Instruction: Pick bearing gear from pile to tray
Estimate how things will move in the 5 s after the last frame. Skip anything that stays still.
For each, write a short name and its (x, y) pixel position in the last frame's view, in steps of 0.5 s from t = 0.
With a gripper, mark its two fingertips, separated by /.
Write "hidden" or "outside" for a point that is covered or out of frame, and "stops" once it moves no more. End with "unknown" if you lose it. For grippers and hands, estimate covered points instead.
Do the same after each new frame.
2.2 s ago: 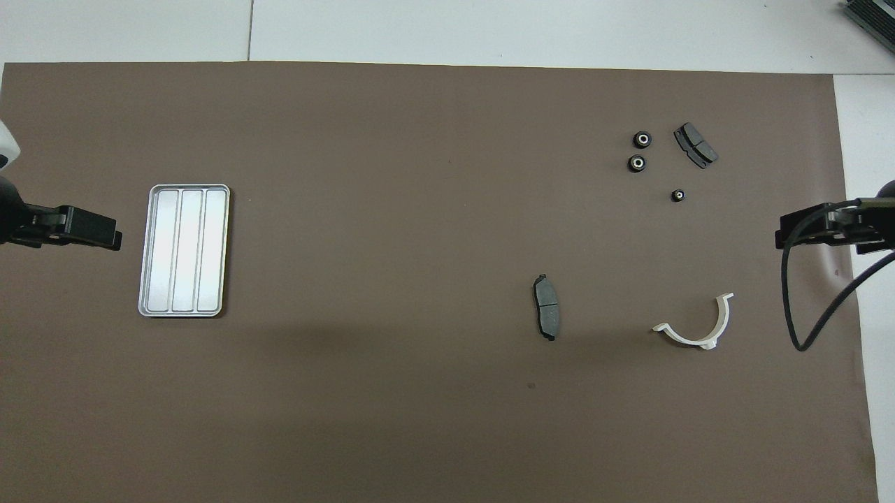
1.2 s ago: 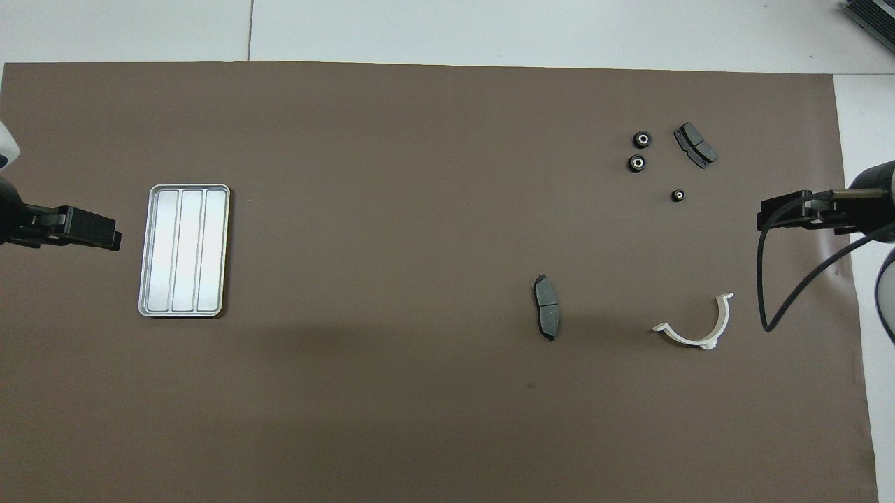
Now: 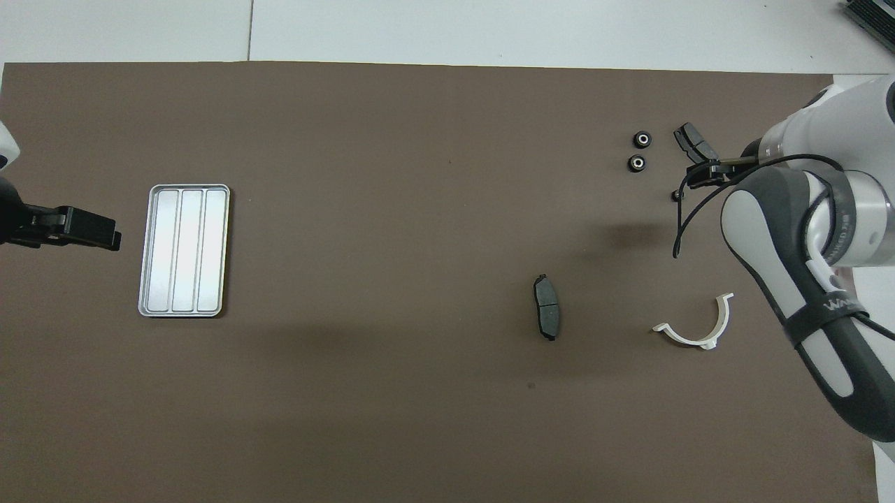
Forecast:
robot's right gripper: (751, 180)/(695, 182) (739, 177)/(687, 179) (720, 184)/(674, 186) (708, 192)/(671, 193) (699, 196)/(671, 198) (695, 198)/(671, 199) (692, 199)/(674, 200) (689, 199)/(677, 199) (662, 184)/(650, 186) (569, 186)/(557, 189) (468, 213)/(455, 218)

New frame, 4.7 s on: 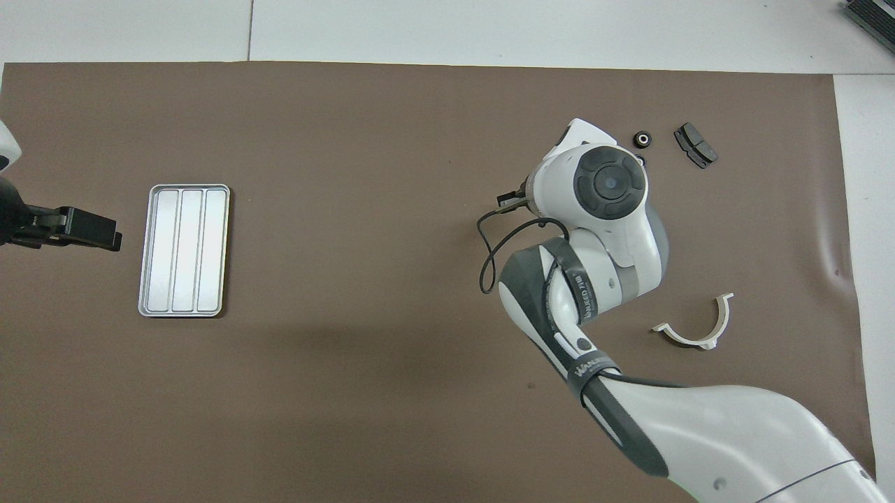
robot's left gripper: (112, 241)/(36, 239) (113, 243)/(38, 241) (114, 244)/(40, 242) (118, 243)/(44, 242) (155, 229)/(87, 239) (293, 212)/(238, 234) (370, 216)/(326, 242) (401, 220)/(362, 245) (395, 221)/(370, 237) (395, 223)/(373, 237) (388, 227)/(378, 233)
robot's right gripper: (532, 192)/(520, 196) (447, 222)/(435, 228) (420, 233)/(405, 240) (421, 243)/(382, 262) (443, 229)/(400, 246) (562, 167)/(514, 173) (605, 160)/(558, 170) (678, 148)/(631, 156) (674, 146)/(633, 152) (664, 139)/(626, 145) (653, 156)/(618, 161)

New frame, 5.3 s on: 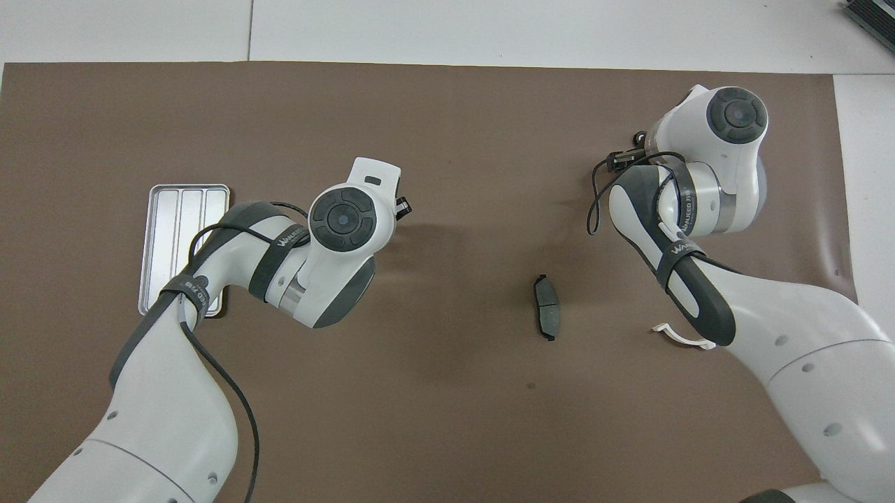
small black bearing gear: hidden (260, 200) (189, 214) (185, 232) (185, 233) (185, 233) (185, 233) (185, 233) hidden hidden (185, 233)
robot's left gripper: (382, 220)/(372, 226) (265, 194)/(252, 201) (176, 207)/(164, 211) (185, 225)/(173, 228) (197, 213)/(149, 226) (177, 210)/(121, 224) (198, 207)/(142, 222) (225, 202)/(171, 219) (337, 214)/(290, 239) (372, 226)/(330, 250) (366, 233)/(338, 250)
robot's right gripper: (651, 160)/(619, 165) (644, 162)/(623, 165) (642, 162)/(624, 164) (574, 167)/(556, 171) (472, 179)/(454, 186) (400, 202)/(383, 210) (364, 232)/(343, 244) (410, 194)/(368, 213) (553, 138)/(508, 143) (665, 132)/(622, 132) (687, 143)/(645, 143)

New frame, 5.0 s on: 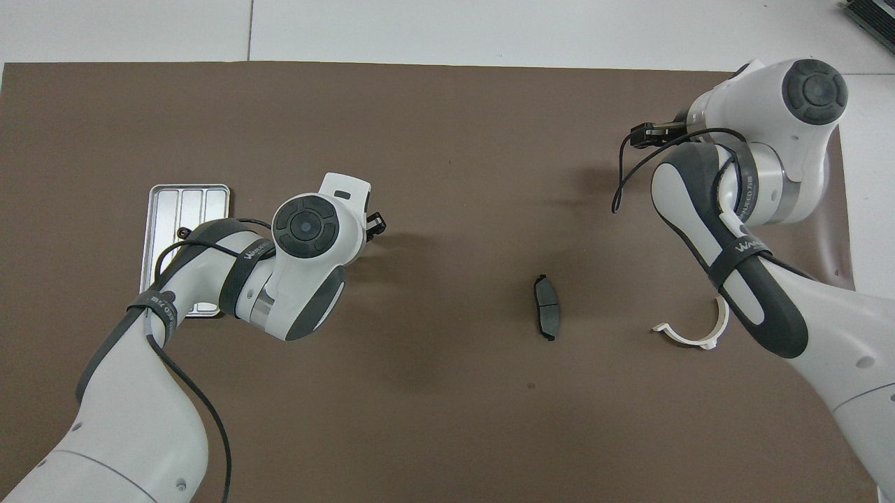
black bearing gear: hidden hidden hidden hidden (172, 241) (154, 266) (162, 276) stops
robot's left gripper: (366, 233)/(337, 249) (365, 234)/(339, 250) (359, 238)/(344, 247) (277, 212)/(259, 221) (158, 241)/(139, 247) (160, 271)/(142, 276) (165, 272)/(147, 277) (180, 259)/(129, 272) (178, 229)/(122, 239) (178, 227)/(122, 238) (186, 226)/(130, 237)
robot's right gripper: (685, 142)/(644, 143) (684, 140)/(647, 140) (677, 126)/(640, 127) (662, 129)/(627, 131) (654, 137)/(631, 138) (652, 138)/(634, 139) (605, 136)/(588, 139) (499, 152)/(482, 159) (389, 189)/(373, 200) (352, 226)/(337, 238) (367, 211)/(333, 238)

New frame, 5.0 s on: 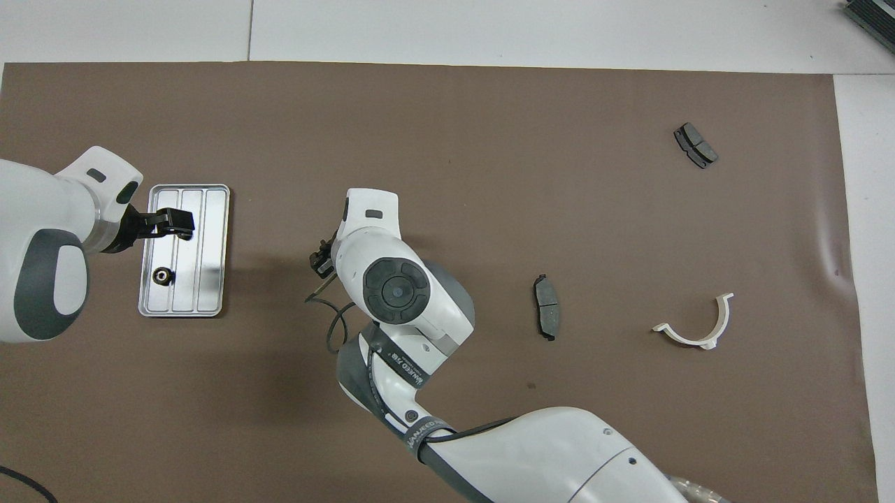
black bearing gear: hidden (336, 250) hidden hidden hidden hidden hidden (201, 246) (195, 261) (204, 275) (204, 275)
robot's left gripper: (183, 226)/(128, 237) (283, 219)/(234, 240) (359, 232)/(318, 259) (358, 240)/(326, 262) (354, 245)/(329, 261) (341, 242)/(326, 251) (267, 223)/(250, 232) (196, 249)/(177, 256) (204, 264)/(184, 271) (211, 251)/(159, 258) (207, 248)/(147, 244)
robot's right gripper: (363, 215)/(331, 242) (453, 133)/(410, 152) (608, 112)/(557, 122) (789, 151)/(730, 148) (836, 215)/(781, 207) (840, 227)/(779, 219) (867, 226)/(794, 226) (837, 219)/(763, 225) stops

